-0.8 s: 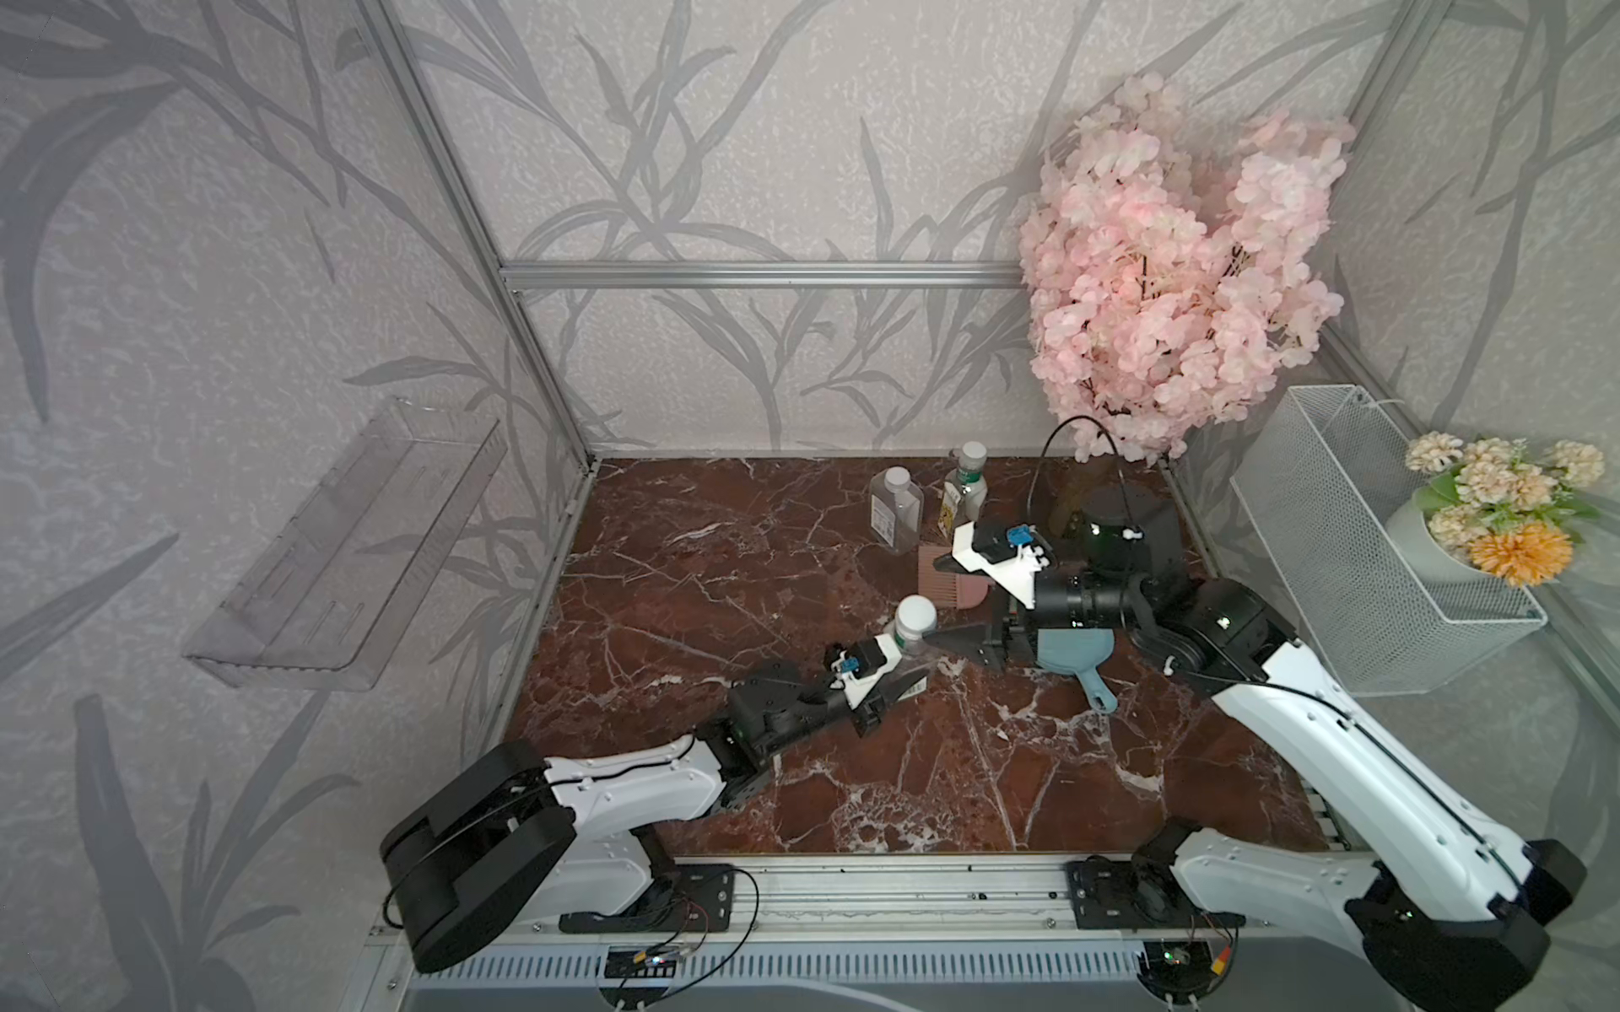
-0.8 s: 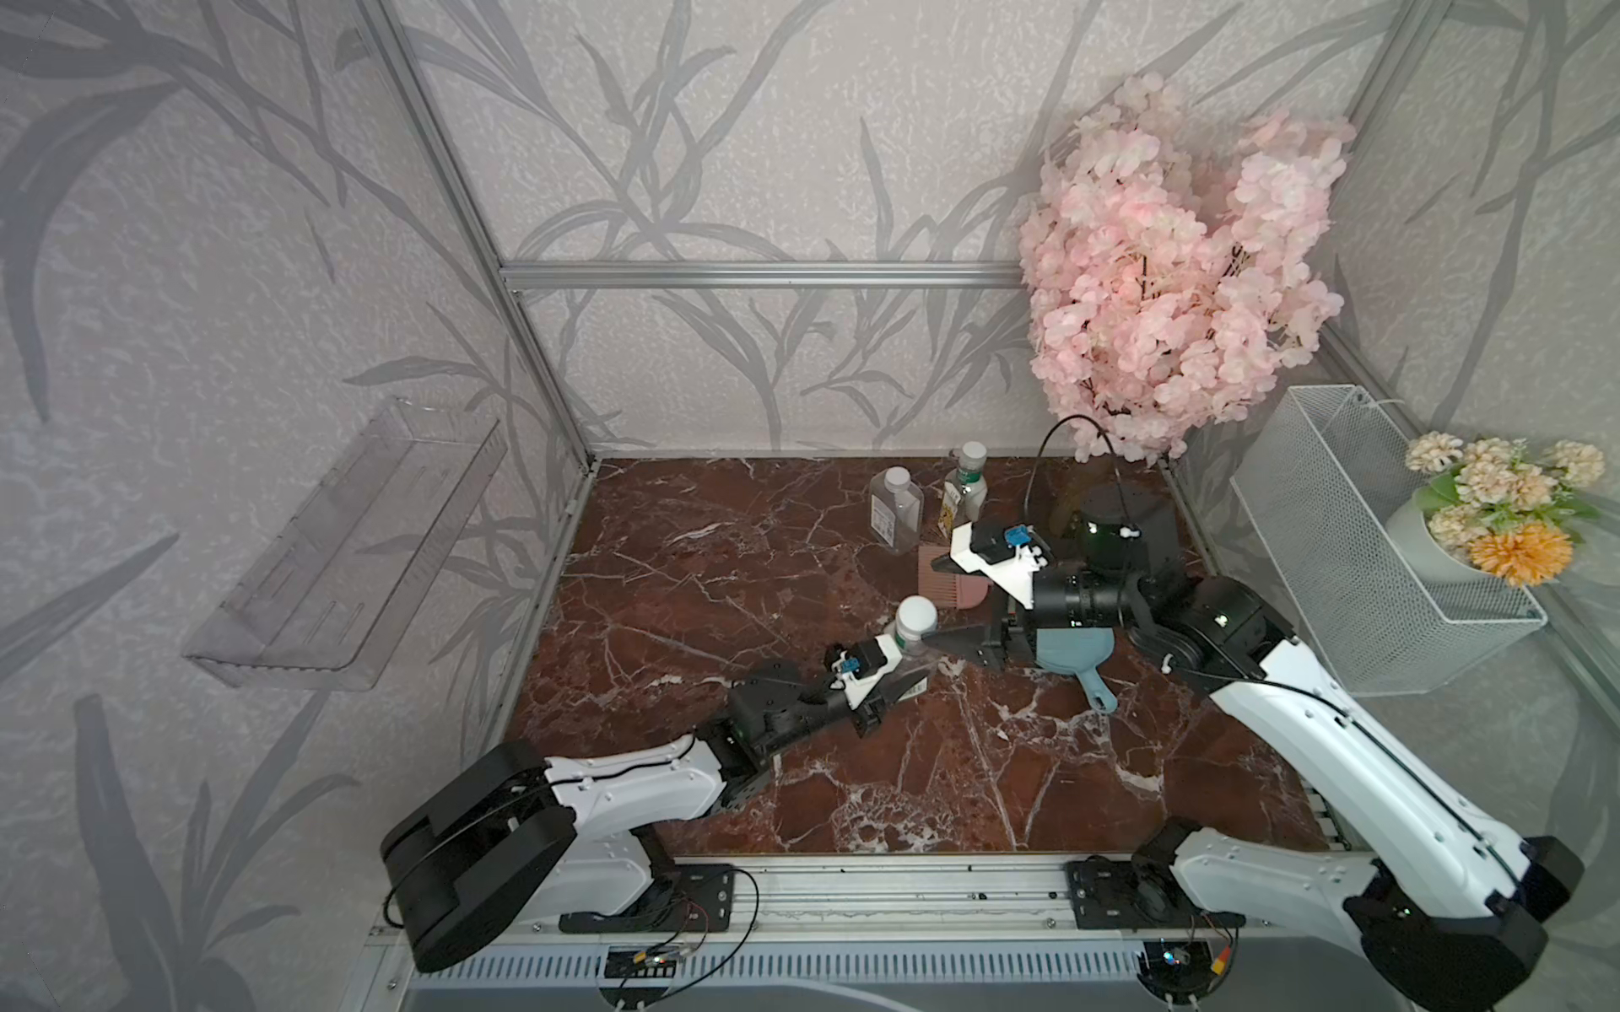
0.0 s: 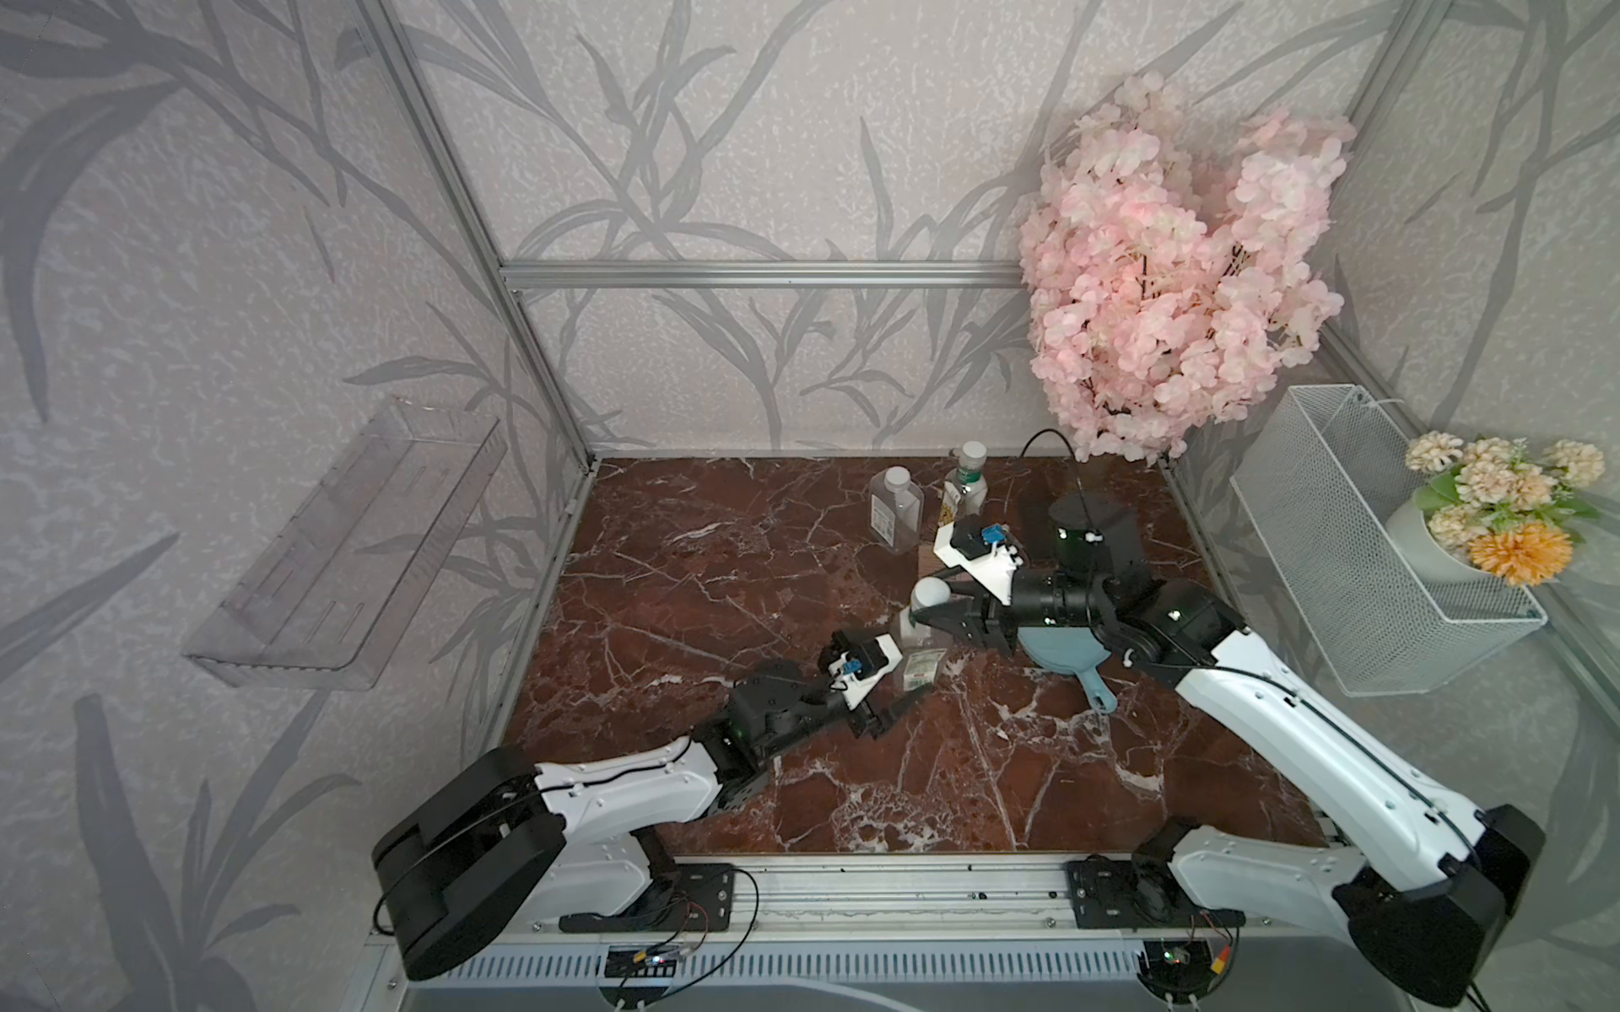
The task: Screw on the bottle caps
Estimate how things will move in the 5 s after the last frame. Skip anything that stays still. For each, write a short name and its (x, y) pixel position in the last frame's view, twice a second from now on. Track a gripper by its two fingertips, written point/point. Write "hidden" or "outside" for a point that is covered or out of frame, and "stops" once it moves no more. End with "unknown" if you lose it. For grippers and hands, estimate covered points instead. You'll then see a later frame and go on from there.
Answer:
small clear bottle with white cap: (924, 630) (871, 602) stops
left gripper: (873, 632)/(929, 686) (792, 635)/(871, 663) (763, 620)/(848, 635) (704, 595)/(790, 598) (634, 594)/(719, 581) (613, 605)/(694, 584) (631, 602)/(710, 590) (646, 600)/(724, 595) (649, 600)/(726, 595) (647, 597)/(720, 593) (630, 587)/(706, 584)
right gripper: (911, 615)/(937, 579) (858, 582)/(891, 562) (856, 592)/(900, 555) (961, 554)/(1006, 510) (1041, 588)/(1110, 567) (1048, 592)/(1114, 582) (1052, 591)/(1118, 580) (1058, 587)/(1123, 578) stops

